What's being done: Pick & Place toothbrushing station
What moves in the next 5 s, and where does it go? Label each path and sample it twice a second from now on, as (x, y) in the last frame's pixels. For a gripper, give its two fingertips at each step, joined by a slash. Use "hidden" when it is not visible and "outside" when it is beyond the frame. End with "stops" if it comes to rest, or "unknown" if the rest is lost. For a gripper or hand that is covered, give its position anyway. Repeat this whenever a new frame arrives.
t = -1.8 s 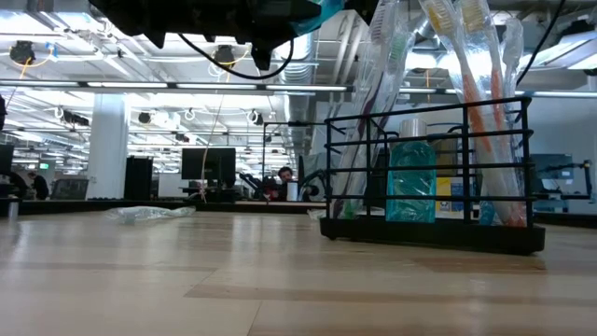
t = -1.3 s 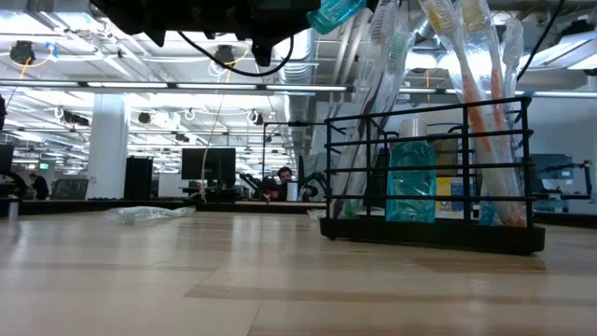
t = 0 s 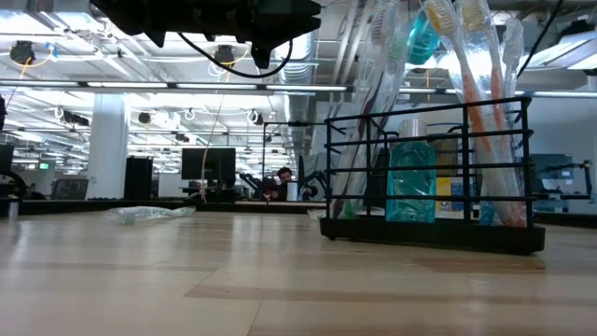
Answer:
blue mouthwash bottle: (427, 31) (436, 51) (440, 60) (440, 59) (438, 57) (438, 61) (438, 65) (437, 67) (438, 72) (443, 87) (442, 88)
robot's left gripper: (321, 22)/(321, 11) (320, 28)/(320, 17) (320, 28)/(320, 18) (320, 29)/(320, 18) (320, 29)/(320, 19) (319, 32)/(319, 21) (319, 35)/(319, 24) stops
robot's right gripper: (431, 18)/(428, 27) (443, 56)/(439, 63) (445, 38)/(440, 48) (451, 39)/(444, 51) (444, 37)/(438, 48) (445, 54)/(439, 65) (440, 50)/(434, 61) (442, 51)/(436, 62) (441, 51)/(435, 62) (445, 71)/(438, 82) (444, 69)/(437, 80)

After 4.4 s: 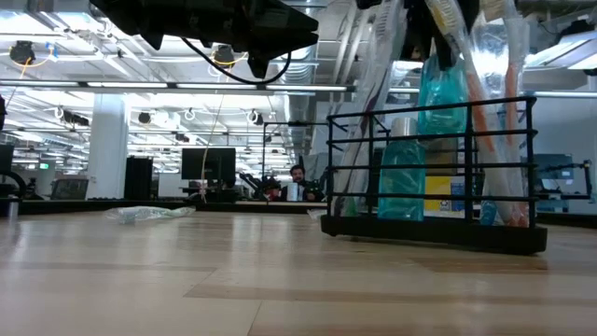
blue mouthwash bottle: (443, 87) (442, 87) (441, 102) (440, 125) (440, 149) (446, 172) stops
robot's right gripper: (446, 73)/(439, 83) (444, 69)/(437, 80) (441, 68)/(433, 79) (437, 103)/(430, 112) (438, 111)/(429, 123) (438, 111)/(429, 124) (439, 99)/(432, 110) (442, 85)/(434, 96) (432, 49)/(427, 59) (450, 53)/(447, 58) (455, 72)/(453, 78)

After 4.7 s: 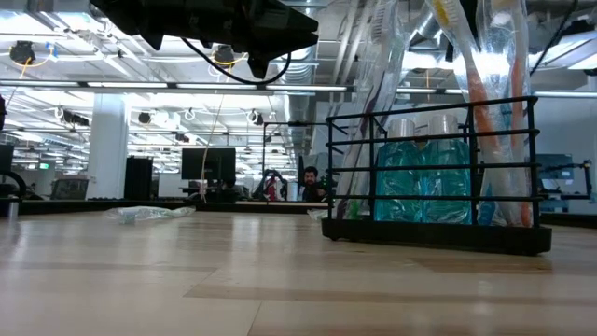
robot's right gripper: (451, 57)/(449, 63) (455, 88)/(454, 93) (447, 139)/(447, 142) (456, 176)/(457, 178) (460, 189)/(462, 189) (454, 210)/(456, 209) (456, 208)/(456, 208) (470, 214)/(469, 215) (473, 215)/(472, 216) (483, 219)/(482, 219) (478, 189)/(478, 189)

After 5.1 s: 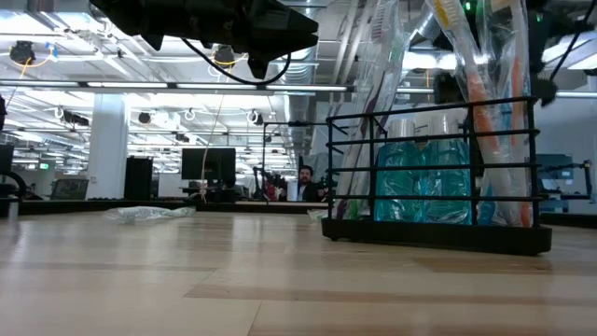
wrapped blue and white toothbrush: hidden (424, 114) (396, 79) (368, 65) (355, 54) (351, 65) (337, 60) (332, 56) (334, 55) (334, 56) (328, 29)
robot's left gripper: (318, 40)/(318, 29) (318, 42)/(318, 33) (318, 42)/(318, 33) (317, 47)/(318, 40) (326, 77)/(328, 72) (328, 75)/(329, 60) (332, 87)/(330, 69) (333, 86)/(330, 72) (332, 80)/(331, 79) stops
robot's right gripper: (475, 176)/(475, 176) (434, 101)/(434, 101) (407, 47)/(407, 47) (400, 7)/(400, 7) outside outside outside (352, 1)/(352, 1) outside outside outside

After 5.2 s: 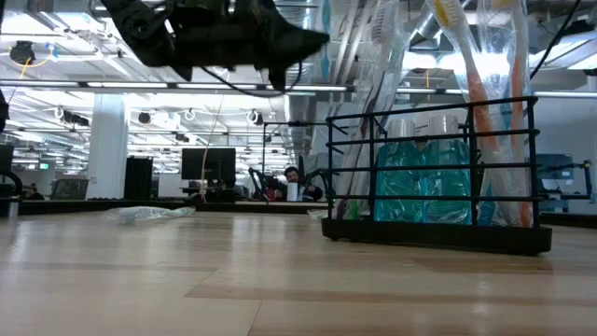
wrapped blue and white toothbrush: (324, 11) (317, 2) (318, 2) (318, 1) (323, 6) (342, 16) (362, 26) (402, 44) (442, 58) (474, 67) (488, 78)
robot's left gripper: (330, 44)/(330, 43) (322, 18)/(321, 17) (322, 18)/(322, 17) (322, 22)/(322, 21) (322, 28)/(322, 27) (322, 34)/(322, 28) (319, 59)/(319, 54) stops
robot's right gripper: outside outside outside outside outside outside outside (395, 21)/(395, 21) (429, 49)/(429, 49) (450, 39)/(449, 40) (461, 19)/(460, 20)

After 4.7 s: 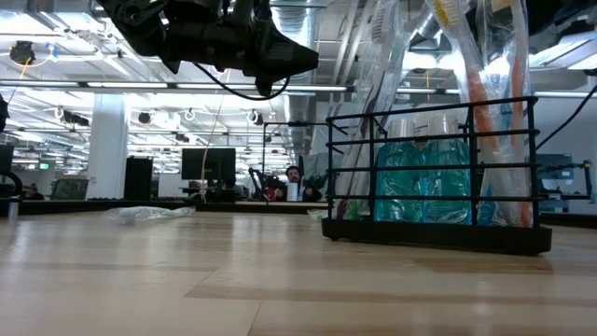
wrapped blue and white toothbrush: (487, 71) (489, 83) (491, 95) (493, 107) (491, 125) (489, 129) (487, 130) (485, 132) (477, 127) (473, 124) (472, 123)
robot's left gripper: (318, 63)/(318, 58) (318, 64)/(318, 58) (318, 64)/(318, 58) (318, 64)/(318, 59) (318, 65)/(318, 59) (318, 65)/(318, 60) (318, 65)/(318, 60) (318, 65)/(318, 60) (317, 67)/(317, 62) (311, 90)/(311, 86) (307, 149)/(307, 148)
robot's right gripper: (454, 32)/(454, 33) (461, 18)/(461, 19) (456, 37)/(455, 38) (459, 65)/(458, 66) (470, 88)/(468, 89) (474, 80)/(465, 87) (477, 92)/(469, 98) (472, 88)/(454, 105) (473, 74)/(453, 95) (482, 87)/(466, 102) (482, 100)/(470, 111)

